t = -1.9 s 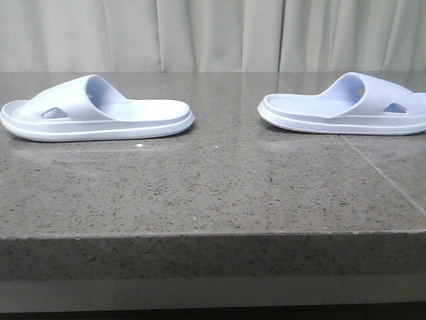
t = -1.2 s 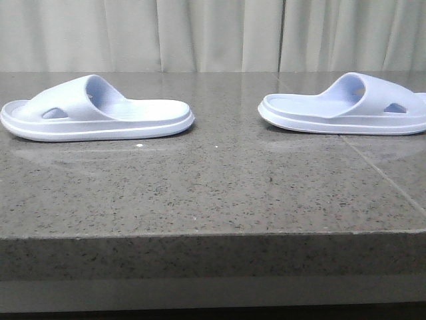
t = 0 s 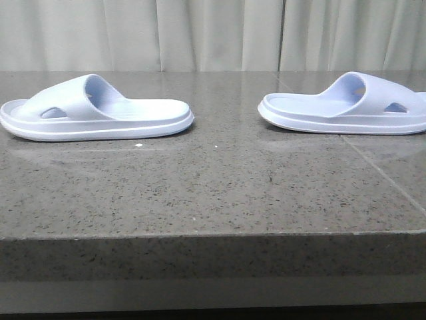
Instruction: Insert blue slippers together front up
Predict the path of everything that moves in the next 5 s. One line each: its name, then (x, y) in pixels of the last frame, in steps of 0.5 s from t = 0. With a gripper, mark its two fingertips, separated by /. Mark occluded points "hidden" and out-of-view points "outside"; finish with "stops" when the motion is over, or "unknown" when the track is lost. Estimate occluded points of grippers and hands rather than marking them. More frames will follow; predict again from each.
robot's left gripper: outside outside outside outside outside outside outside/(15, 75) outside/(18, 97) outside/(17, 98) (4, 127)/(28, 107) (20, 128)/(38, 111)

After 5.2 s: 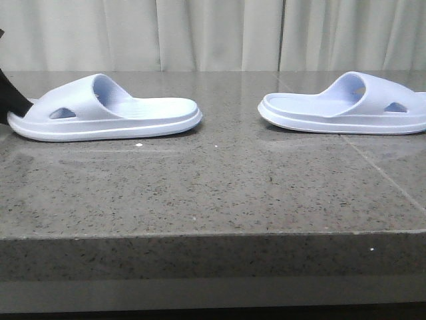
pale blue slipper: (103, 113) (109, 115) (111, 115) (111, 115) (111, 115) (111, 115) (111, 115) (111, 115) (111, 115) (115, 111) (125, 102)
pale blue slipper: (350, 108) (350, 108) (350, 108) (350, 108) (350, 108) (350, 108) (350, 108) (350, 108) (349, 107) (347, 79) (334, 41)
robot's left gripper: (22, 126)/(31, 118) (31, 118)/(34, 114) (35, 112)/(38, 108) (35, 112)/(38, 109) (35, 112)/(38, 109) (35, 112)/(38, 109) (35, 112)/(38, 109) (35, 112)/(38, 109) (35, 112)/(38, 109) (35, 112)/(38, 108) (47, 93)/(50, 89)
robot's right gripper: outside outside outside outside outside outside (425, 98)/outside (412, 108)/outside (414, 106)/(420, 112) (418, 34)/(423, 40) (411, 9)/(414, 17)

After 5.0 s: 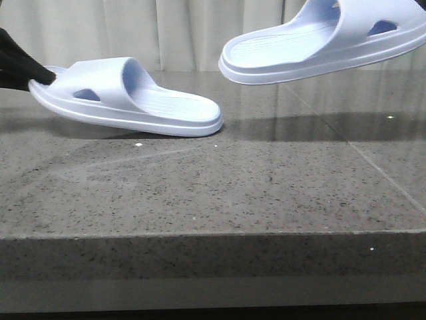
pale blue slipper: (125, 102) (178, 100) (191, 101) (183, 103) (181, 104) (186, 103) (192, 103) (192, 103) (193, 103) (196, 102) (199, 102)
pale blue slipper: (334, 40) (323, 56) (281, 74) (238, 81) (233, 83) (243, 81) (253, 81) (253, 81) (254, 81) (257, 80) (260, 79)
robot's left gripper: (48, 92)/(51, 88) (109, 85)/(112, 82) (119, 86)/(121, 82) (114, 91)/(116, 88) (112, 92)/(114, 89) (114, 90)/(117, 86) (119, 88)/(121, 84) stops
robot's right gripper: (411, 9)/(414, 17) (396, 34)/(401, 41) (345, 55)/(349, 61) (296, 68)/(300, 74) (290, 80)/(295, 85) (277, 82)/(302, 106) (327, 61)/(355, 88) (378, 11)/(418, 33) outside outside outside

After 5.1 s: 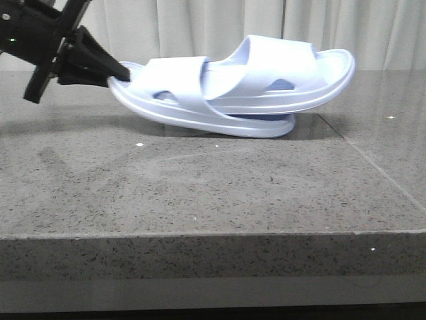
pale blue slipper: (200, 101) (218, 105) (236, 108) stops
pale blue slipper: (261, 79) (276, 81) (290, 83) stops
robot's left gripper: (127, 84)/(129, 80) (160, 84)/(163, 80) (130, 96)/(149, 71) outside/(30, 14) outside outside outside outside outside outside outside

